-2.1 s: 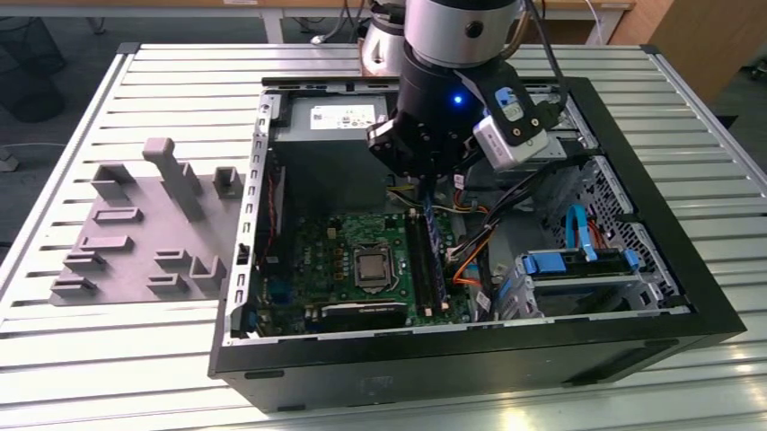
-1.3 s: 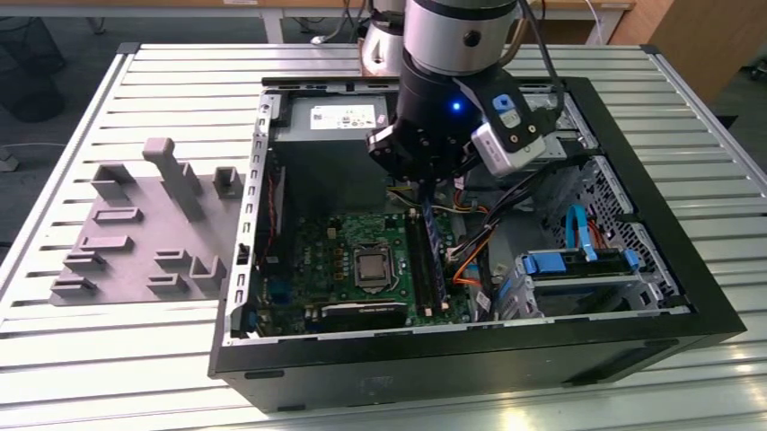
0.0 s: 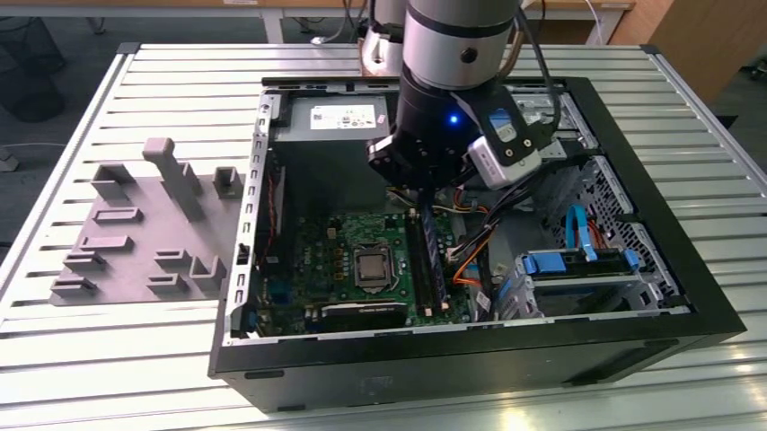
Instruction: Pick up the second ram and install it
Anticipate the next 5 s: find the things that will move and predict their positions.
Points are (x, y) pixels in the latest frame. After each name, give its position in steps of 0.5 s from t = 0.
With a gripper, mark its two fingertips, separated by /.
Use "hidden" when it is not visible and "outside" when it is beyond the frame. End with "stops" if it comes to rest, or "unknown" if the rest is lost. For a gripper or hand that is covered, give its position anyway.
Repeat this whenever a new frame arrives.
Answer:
RAM stick: (429, 224) (428, 228) (428, 230) (429, 231) (429, 234) (428, 236) (428, 238) (427, 241) stops
gripper: (425, 216)/(421, 217) (424, 221)/(421, 221) (424, 222)/(420, 222) (425, 223)/(422, 223) (425, 227)/(421, 227) (424, 230)/(421, 231) (424, 232)/(420, 232) (422, 233)/(419, 233) (421, 236)/(418, 236) stops

